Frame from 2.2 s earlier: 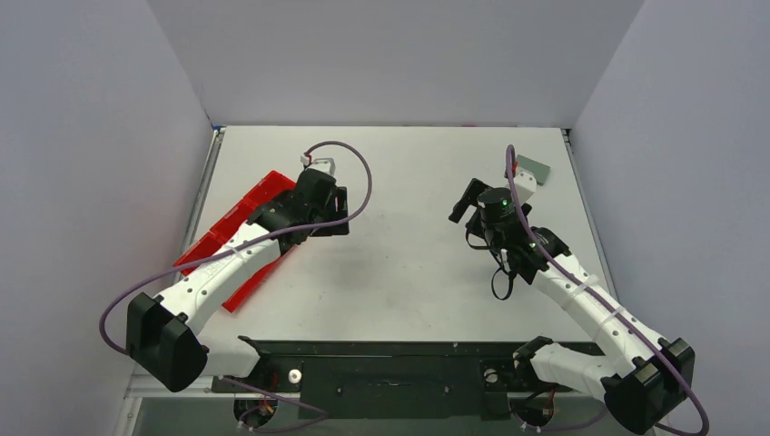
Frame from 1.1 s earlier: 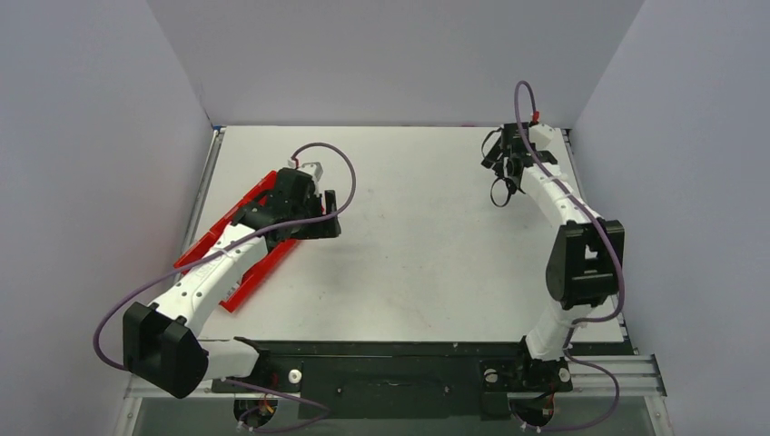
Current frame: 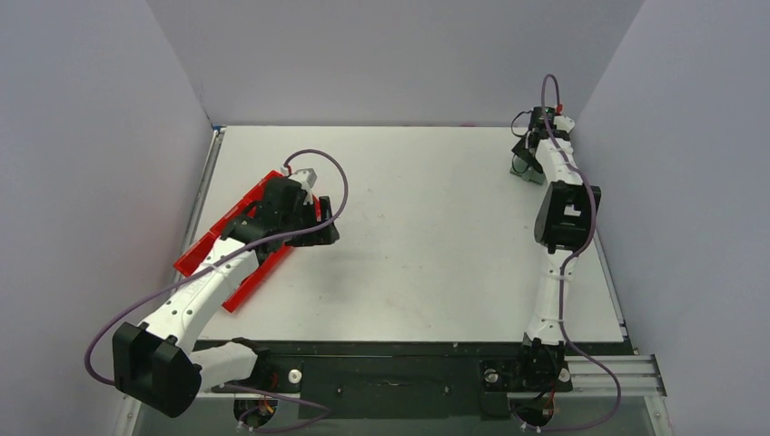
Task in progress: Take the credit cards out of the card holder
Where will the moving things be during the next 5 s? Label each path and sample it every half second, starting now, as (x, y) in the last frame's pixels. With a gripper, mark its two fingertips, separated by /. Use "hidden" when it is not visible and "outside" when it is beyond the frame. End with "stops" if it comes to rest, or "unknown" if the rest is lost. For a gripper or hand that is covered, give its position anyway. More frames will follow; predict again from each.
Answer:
green card holder: (529, 170) (529, 170) (528, 170) (517, 176) (498, 189) (459, 222) (416, 261) (402, 273) stops
robot's left gripper: (315, 236)/(337, 234) (316, 237)/(338, 235) (316, 237)/(338, 235) (316, 238)/(338, 236) (316, 238)/(338, 235) (319, 236)/(340, 233) (321, 249)/(341, 242) (333, 250)/(353, 244) (366, 257)/(376, 255) (381, 259)/(388, 258) (374, 269)/(381, 268)
robot's right gripper: (522, 155)/(534, 164) (529, 163)/(534, 168) (530, 166)/(532, 169) (523, 169)/(525, 170) (498, 186)/(499, 186) (452, 221)/(453, 221) (405, 269)/(409, 268) (396, 240)/(415, 240) (428, 286)/(430, 286) (424, 273)/(424, 273) (417, 259)/(417, 259)

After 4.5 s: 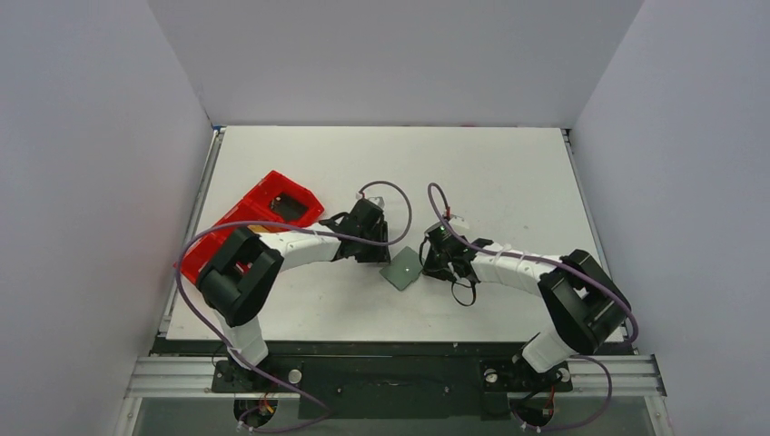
robot's left gripper: (381, 259)/(389, 259) (374, 269)/(381, 268) (364, 263)/(377, 261) (330, 256)/(344, 250) (331, 259)/(344, 253) (336, 263)/(349, 257) (360, 268)/(374, 264) (375, 270)/(388, 267) (366, 257)/(382, 253) (357, 258)/(373, 253) (352, 263)/(368, 257)
robot's right gripper: (424, 272)/(424, 272) (417, 259)/(417, 259) (413, 262)/(422, 263) (394, 259)/(400, 259) (399, 263)/(405, 262) (403, 262)/(403, 262) (401, 263)/(402, 263) (397, 260)/(397, 260) (405, 248)/(405, 248) (403, 241)/(403, 241) (404, 242)/(404, 242)

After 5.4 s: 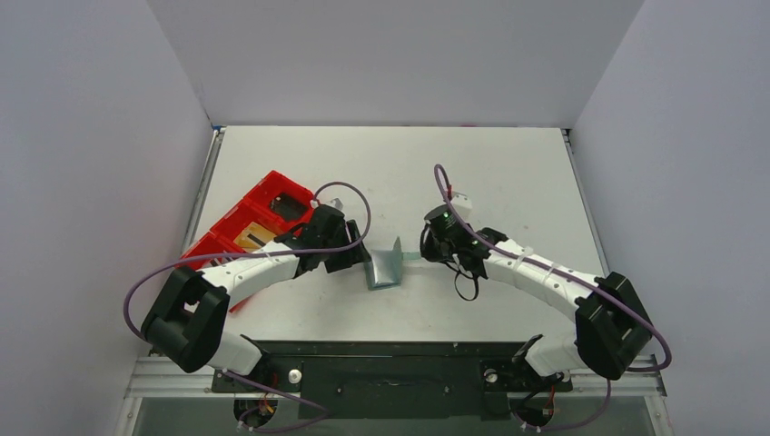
green card holder: (387, 265) (403, 269) (401, 267) stops
robot's left gripper: (353, 263)/(369, 258) (359, 266)/(369, 263) (378, 257)/(385, 255) (391, 254)/(397, 254) (407, 262)/(413, 262) (410, 263)/(416, 263) (385, 245)/(392, 244) (377, 256)/(381, 255) (380, 263)/(382, 263) stops
robot's right gripper: (423, 249)/(423, 249) (446, 269)/(446, 269) (440, 262)/(440, 262) (429, 258)/(439, 260) (436, 237)/(452, 242) (433, 245)/(445, 249) (404, 249)/(413, 252) (391, 259)/(398, 261) stops

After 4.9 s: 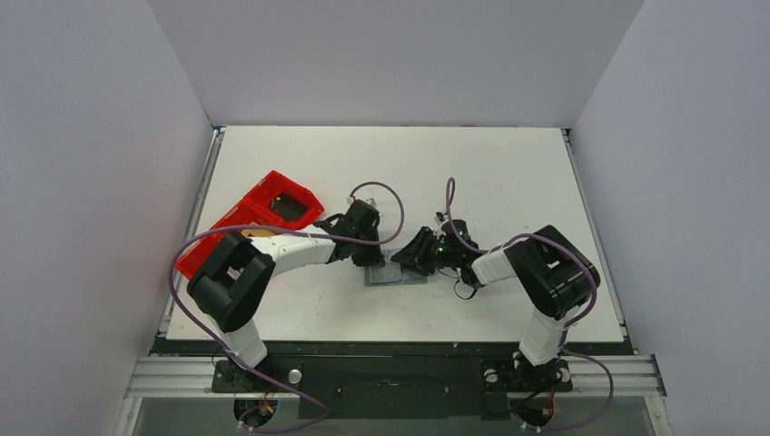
silver credit card: (386, 266) (387, 266) (389, 265) (390, 265) (390, 265) (396, 265) (403, 264) (411, 264) (410, 258) (408, 252) (404, 237)
robot's left gripper: (384, 262)/(384, 262) (383, 262)/(383, 262) (381, 262)/(381, 262) (378, 262)/(378, 262) (378, 262)/(378, 262) (378, 262)/(378, 262) (378, 262)/(378, 262) (378, 262)/(378, 262) (377, 261)/(379, 260) (374, 246)/(386, 244) (381, 242)/(390, 238)
robot's right gripper: (392, 259)/(396, 263) (395, 261)/(395, 262) (397, 260)/(397, 260) (398, 259)/(399, 261) (398, 259)/(398, 259) (404, 260)/(404, 260) (413, 259)/(413, 259) (420, 261)/(420, 261) (418, 256)/(418, 256) (416, 246)/(416, 246) (411, 228)/(411, 228)

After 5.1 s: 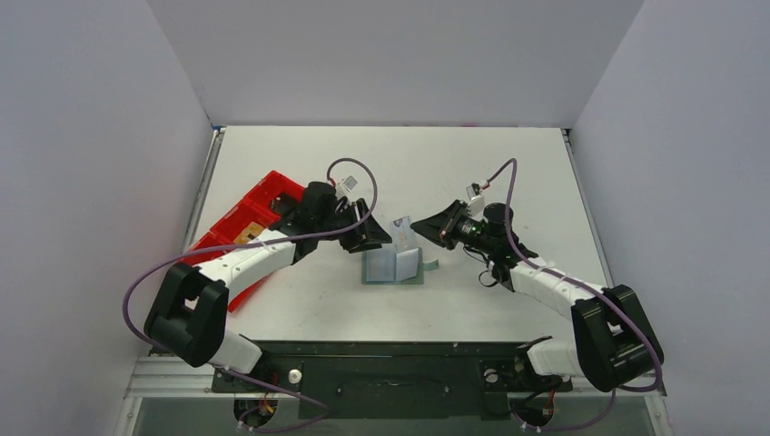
silver credit card: (403, 232) (401, 232) (391, 232) (389, 235) (363, 241) (297, 255) (251, 266) (239, 270) (228, 273) (224, 275) hidden
robot's left gripper: (383, 244)/(391, 239) (378, 235)/(385, 230) (383, 231)/(389, 226) (388, 226)/(388, 226) (375, 236)/(375, 236) (298, 238)/(298, 238) (232, 265)/(232, 265) (214, 270)/(214, 270) (206, 265)/(212, 260) (216, 250)/(227, 242) (301, 237)/(315, 231)
robot's right gripper: (411, 226)/(411, 226) (409, 226)/(409, 226) (401, 226)/(401, 226) (399, 227)/(399, 228) (403, 217)/(418, 229) (413, 235)/(435, 244) (413, 240)/(436, 247) (414, 242)/(438, 248) (414, 240)/(438, 245) (413, 240)/(438, 243) (376, 255)/(403, 255)

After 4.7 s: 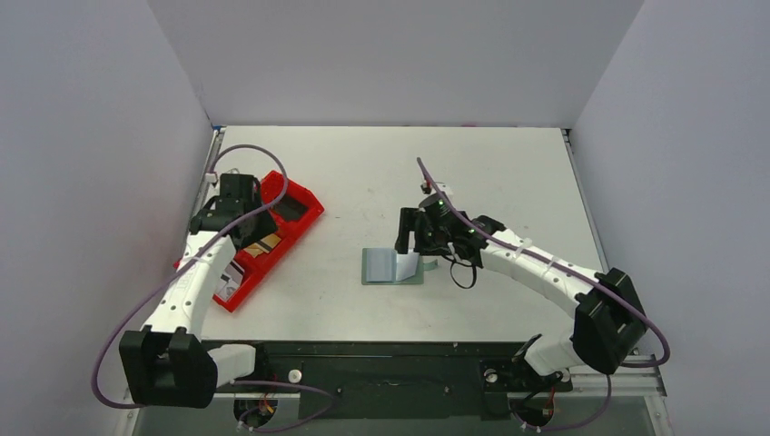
robot's left gripper: (256, 237)/(270, 230) (314, 243)/(328, 238) (321, 247)/(334, 242) (333, 254)/(346, 250) (348, 263)/(361, 259) (357, 265)/(370, 262) (367, 257)/(378, 254) stops
robot's right gripper: (397, 246)/(423, 248) (372, 261)/(397, 260) (375, 263)/(391, 263) (376, 261)/(386, 262) (386, 259)/(386, 259) stops

